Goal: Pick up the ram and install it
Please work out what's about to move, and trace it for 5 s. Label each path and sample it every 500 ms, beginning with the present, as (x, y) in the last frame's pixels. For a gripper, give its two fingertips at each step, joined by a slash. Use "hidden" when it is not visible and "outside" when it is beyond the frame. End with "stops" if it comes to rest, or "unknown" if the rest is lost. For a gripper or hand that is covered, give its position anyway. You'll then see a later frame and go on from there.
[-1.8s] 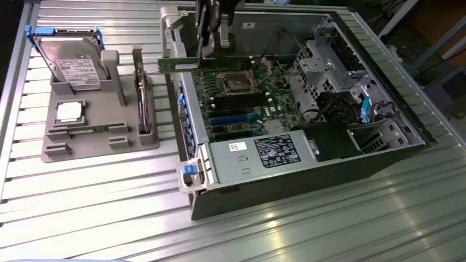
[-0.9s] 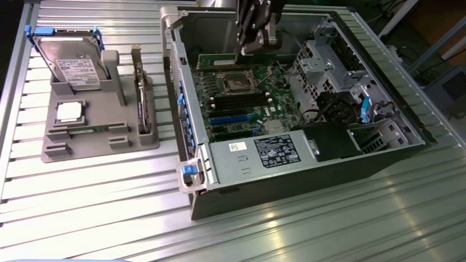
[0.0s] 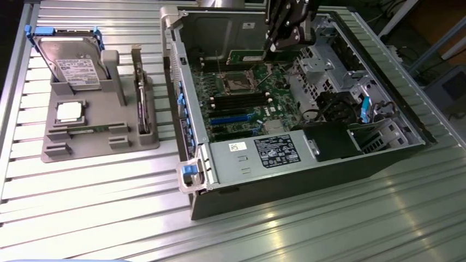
green RAM stick: (263, 57) (263, 49) (268, 44) (277, 41) (279, 42) (280, 43) (280, 42) (278, 39) (275, 35) (274, 33) (252, 33)
gripper: (229, 119)/(229, 121) (230, 117)/(231, 118) (236, 105)/(236, 107) (245, 108)/(245, 109) (248, 109)/(248, 110) (248, 109)/(248, 110) (248, 109)/(248, 110) (247, 113)/(248, 114) (244, 103)/(245, 105) (241, 100)/(242, 101) (221, 99)/(221, 100)

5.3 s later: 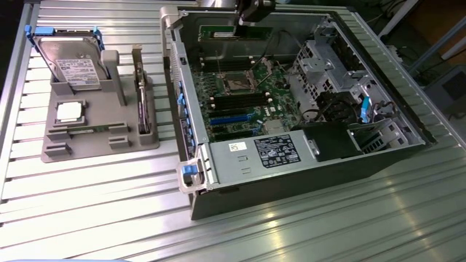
green RAM stick: (235, 33) (199, 34) (168, 34) (143, 35) (119, 35) (94, 35) (98, 35) (125, 35) (167, 34) (208, 33) (239, 33)
gripper: (205, 98)/(205, 99) (173, 97)/(174, 98) (138, 95)/(138, 96) (108, 93)/(108, 94) (84, 92)/(83, 93) (73, 91)/(72, 93) (74, 91)/(73, 93) (109, 93)/(108, 94) (146, 94)/(146, 95) (182, 96)/(182, 97) (210, 98)/(211, 99)

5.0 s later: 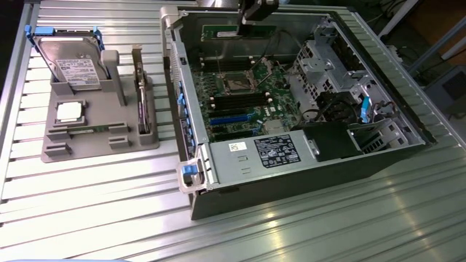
green RAM stick: (239, 33) (263, 33) (271, 37) (269, 44) (271, 38) (273, 32) (274, 29) (271, 39) (273, 33) (276, 25) (276, 27)
gripper: (210, 98)/(211, 99) (240, 99)/(241, 100) (240, 101)/(241, 102) (238, 109)/(238, 110) (238, 109)/(238, 110) (242, 95)/(242, 96) (241, 98)/(242, 99) (239, 106)/(239, 107) (243, 92)/(243, 93) (242, 95)/(242, 96) (243, 104)/(243, 105)

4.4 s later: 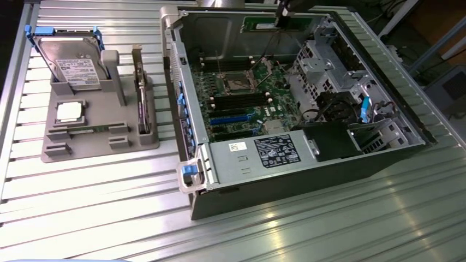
green RAM stick: (276, 25) (276, 27) (275, 28) (275, 30) (274, 32) (272, 34) (271, 35) (269, 37) stops
gripper: (242, 93)/(243, 94) (243, 102)/(243, 104) (242, 103)/(243, 104) (242, 97)/(242, 98) (241, 101)/(242, 103) (237, 99)/(238, 100) (238, 101)/(238, 102) stops

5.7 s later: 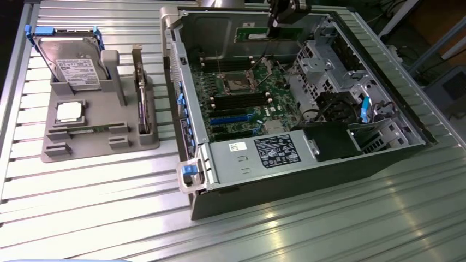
green RAM stick: (269, 35) (284, 33) (281, 32) (266, 31) (240, 32) (215, 33) (187, 34) (156, 34) (127, 35) (121, 35) (149, 34)
gripper: (237, 101)/(237, 102) (256, 99)/(256, 100) (255, 99)/(255, 100) (230, 98)/(231, 99) (207, 98)/(207, 99) (183, 96)/(183, 98) (159, 96)/(158, 97) (129, 94)/(129, 95) (100, 93)/(99, 94) (89, 92)/(89, 94) (116, 92)/(116, 94)

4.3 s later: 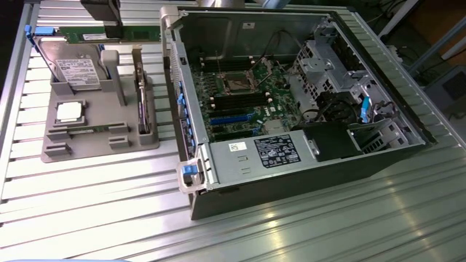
green RAM stick: (110, 35) (138, 34) (165, 33) (195, 33) (236, 33) (256, 33) (266, 34) (265, 36) (264, 39) (262, 46) (259, 54)
gripper: (89, 92)/(89, 94) (99, 92)/(98, 94) (141, 94)/(140, 95) (176, 96)/(176, 97) (215, 98)/(215, 99) (234, 100)/(235, 101) (234, 100)/(235, 101) (234, 100)/(235, 101) (233, 104)/(233, 105) (231, 112)/(231, 114) (229, 119)/(229, 120)

